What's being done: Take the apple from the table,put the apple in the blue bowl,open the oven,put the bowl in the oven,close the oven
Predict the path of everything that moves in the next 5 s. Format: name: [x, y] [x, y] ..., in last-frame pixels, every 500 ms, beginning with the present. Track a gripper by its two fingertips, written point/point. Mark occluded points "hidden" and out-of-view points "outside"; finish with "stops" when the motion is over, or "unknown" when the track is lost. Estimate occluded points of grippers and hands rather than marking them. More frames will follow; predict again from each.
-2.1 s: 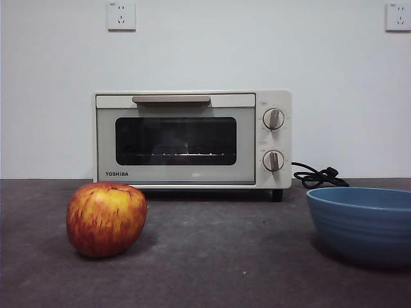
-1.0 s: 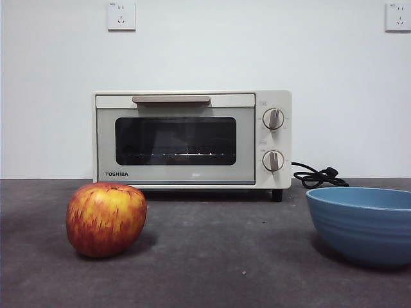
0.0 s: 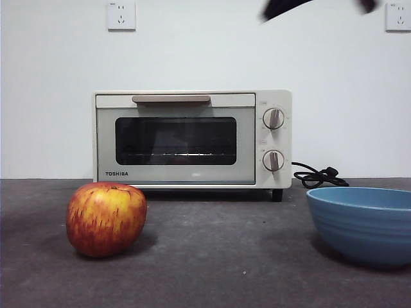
red and yellow apple: [107, 219] [107, 219] [107, 219] [107, 219] [198, 64] [336, 61] [393, 186] [383, 204] [376, 216] stops
left gripper: outside outside outside outside outside outside outside [108, 46]/[110, 41] [157, 82]/[159, 78] [162, 96]/[165, 94] [168, 100]/[172, 97]
right gripper: [261, 16]/[264, 21] [119, 89]/[153, 103] [69, 193]/[150, 204] [66, 236]/[143, 227] [157, 74]/[230, 81] [299, 81]/[367, 68] [351, 204]/[410, 201] [338, 199]/[406, 197] [330, 194]/[400, 193] [320, 162]/[388, 170] outside

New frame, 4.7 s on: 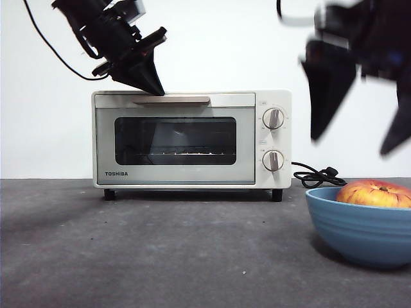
red and yellow apple: [376, 216] [376, 216] [376, 216] [376, 216] [376, 216] [376, 216] [376, 216] [376, 216] [376, 215] [302, 161] [213, 109]
blue bowl: [376, 226] [376, 226] [376, 226] [376, 226] [376, 226] [376, 226] [376, 226] [376, 226] [374, 224] [297, 168] [207, 113]
toaster oven door: [175, 139] [174, 140] [167, 156] [165, 166] [163, 179] [162, 191] stops
left gripper: [161, 97]/[164, 94] [173, 102]/[177, 99] [169, 148]/[174, 144] [166, 170]/[170, 166] [161, 188]/[165, 184] [152, 164]/[157, 159] [113, 66]/[120, 61] [63, 9]/[70, 6] [54, 1]/[59, 0] [38, 7]/[46, 4] [20, 14]/[31, 9]
right gripper: [314, 141]/[382, 155] outside outside outside outside outside outside [410, 181]/[410, 190] [410, 204]/[410, 212] [335, 160]/[335, 167] [242, 115]/[242, 123]

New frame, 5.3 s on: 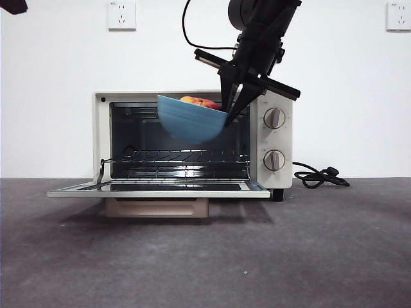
red and yellow apple: [198, 116] [211, 124] [215, 125] [211, 133] stops
blue bowl: [192, 119] [206, 130] [212, 131] [207, 140] stops
left gripper: [16, 14]/[27, 10] [15, 14]/[26, 10] [16, 12]/[27, 8] [12, 5]/[23, 2] [12, 4]/[22, 1] [12, 4]/[22, 1] [12, 4]/[22, 1] [31, 6]/[40, 2] [55, 13]/[62, 7] [48, 63]/[55, 58] [33, 161]/[39, 156]
right gripper: [223, 121]/[225, 128] [234, 130]/[237, 135] [238, 132]/[242, 136] [233, 140]/[236, 144] [232, 136]/[246, 147] [233, 132]/[251, 140] [233, 113]/[249, 118] outside outside outside outside

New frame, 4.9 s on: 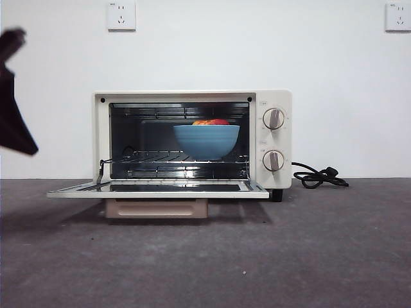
red and yellow apple: [211, 134] [211, 134] [211, 134] [211, 134] [211, 133] [212, 128] [212, 126] hidden hidden hidden hidden
blue bowl: [207, 141] [207, 141] [207, 141] [207, 141] [207, 140] [207, 134] stops
toaster oven door: [162, 191] [162, 191] [162, 191] [162, 191] [163, 187] [166, 165] [168, 153] [172, 142] [175, 139] stops
left gripper: [32, 155]/[38, 150] [41, 210]/[46, 206] [49, 226]/[53, 222] [51, 218]/[55, 215] [57, 208]/[60, 205] [75, 181]/[78, 179] [86, 161]/[88, 159] [105, 119]/[107, 116] [108, 103]/[111, 101] [108, 95]/[110, 92] [99, 58]/[101, 55]

